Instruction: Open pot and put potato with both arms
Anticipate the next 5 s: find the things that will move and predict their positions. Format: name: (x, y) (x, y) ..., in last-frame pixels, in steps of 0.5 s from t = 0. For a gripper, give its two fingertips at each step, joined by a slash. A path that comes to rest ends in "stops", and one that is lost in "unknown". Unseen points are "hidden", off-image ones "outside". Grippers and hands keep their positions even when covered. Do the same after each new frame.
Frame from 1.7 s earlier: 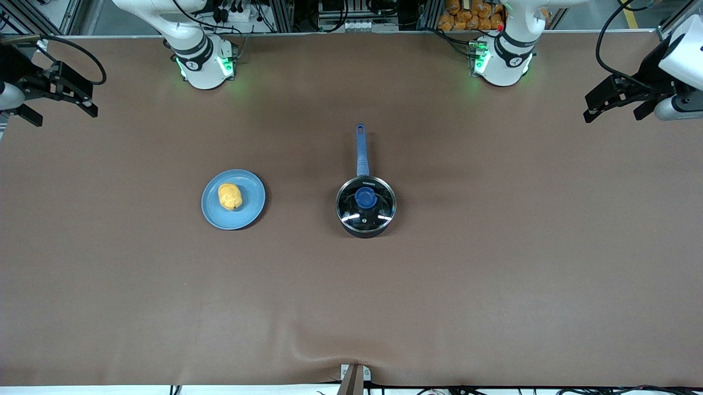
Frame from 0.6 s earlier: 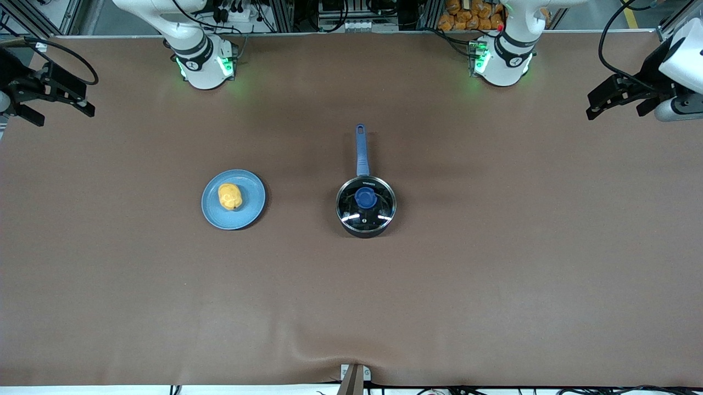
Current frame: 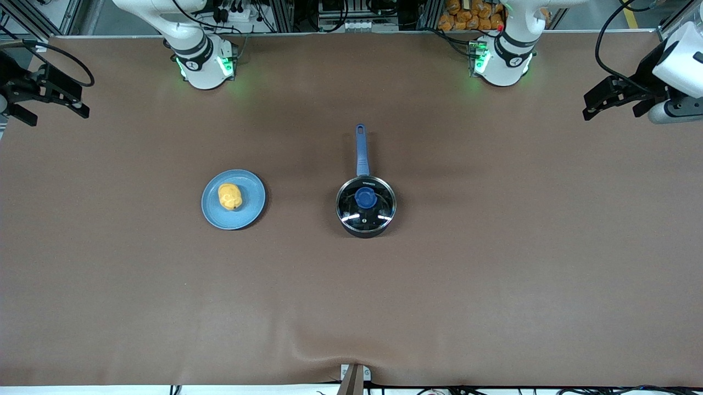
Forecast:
robot's left gripper: (586, 117)/(632, 113) (557, 128)/(602, 127) (477, 160)/(517, 158) (430, 173)/(468, 170) (379, 183)/(413, 177) (355, 196)/(385, 186) (352, 206)/(377, 192) (350, 205)/(375, 190) (353, 207)/(377, 193) stops

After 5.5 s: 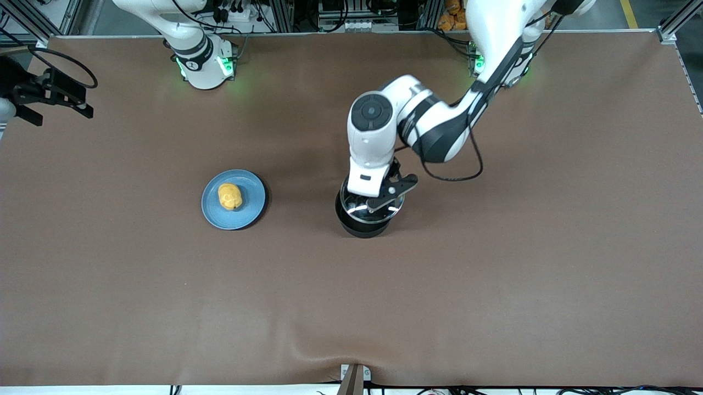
glass lid with blue knob: (371, 198) (428, 205) (489, 218) (518, 230) stops
yellow potato: (230, 196) (230, 196) (230, 196) (230, 196) (230, 196) (230, 196) (230, 196) (231, 197) (249, 200) (304, 202) (351, 205)
robot's left gripper: (363, 196)/(381, 185) (423, 200)/(445, 190) (505, 220)/(525, 211) (510, 233)/(527, 225) (520, 236)/(537, 228) (541, 238)/(570, 224) (549, 206)/(587, 192) (576, 185)/(620, 178) (602, 159)/(649, 151) (607, 137)/(653, 131) (594, 134)/(640, 129)
robot's right gripper: (44, 121)/(91, 114) (71, 150)/(112, 144) (123, 168)/(160, 156) (192, 198)/(221, 184) (211, 202)/(235, 185) (214, 201)/(238, 185) (219, 205)/(242, 189) (223, 204)/(240, 192) (236, 207)/(255, 195) (295, 205)/(318, 199) (342, 205)/(365, 200)

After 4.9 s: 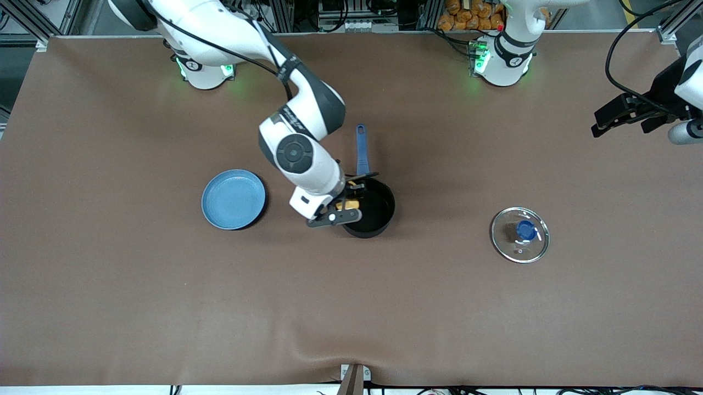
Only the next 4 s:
yellow potato: (347, 204) (360, 207) (365, 207) stops
robot's left gripper: (596, 134)/(642, 129) (592, 130)/(638, 126) (582, 130)/(628, 127) (577, 134)/(624, 132) (584, 124)/(631, 122) stops
robot's right gripper: (336, 203)/(358, 199) (350, 212)/(372, 209) (353, 212)/(374, 209) (354, 212)/(377, 209) (355, 212)/(384, 210) (329, 215)/(362, 215) (242, 231)/(277, 231) (155, 223)/(194, 225) (90, 172)/(135, 174)

